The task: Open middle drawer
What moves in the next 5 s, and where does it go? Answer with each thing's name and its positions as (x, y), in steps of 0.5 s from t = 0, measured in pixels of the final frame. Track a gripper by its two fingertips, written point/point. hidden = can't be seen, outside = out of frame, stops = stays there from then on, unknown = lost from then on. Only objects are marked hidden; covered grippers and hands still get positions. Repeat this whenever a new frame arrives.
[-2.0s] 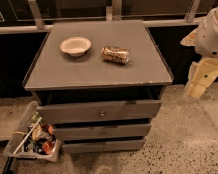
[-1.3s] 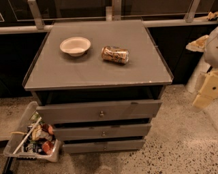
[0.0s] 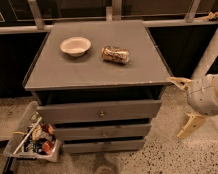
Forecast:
robot gripper: (168, 79)/(176, 138) (158, 86)/(167, 140) (152, 96)/(161, 146) (149, 104)/(158, 152) (145, 110)/(154, 156) (141, 114)/(148, 156) (141, 119)/(145, 157) (139, 122)/(143, 158) (138, 123)/(141, 159) (137, 120)/(137, 155) (136, 119)/(135, 153)

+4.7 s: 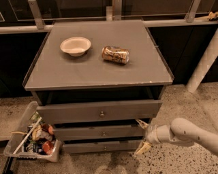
robot gripper: (136, 120)/(136, 154) (137, 119)/(135, 153) (137, 119)/(133, 152) (138, 119)/(131, 147) (137, 119)/(130, 146) (136, 120)/(129, 145) (135, 120)/(127, 142) (131, 121)/(127, 135) (129, 124)/(127, 136) (128, 127)/(127, 137) (129, 128)/(127, 138)

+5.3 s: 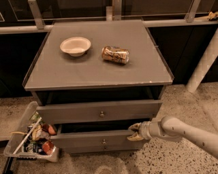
gray drawer with metal knob: (102, 135) (102, 136) (101, 137) (101, 140) (101, 140) (101, 140) (101, 140) (101, 141) (101, 143) (101, 145) (101, 145)
robot gripper: (129, 128)/(127, 138) (129, 130)/(128, 141) (130, 132)/(128, 144) (131, 138)/(129, 149) (131, 140)/(130, 151) (132, 138)/(131, 151) (134, 135)/(131, 152) (137, 136)/(135, 163) (137, 145)/(136, 158) (138, 149)/(137, 158) (138, 152)/(138, 159)

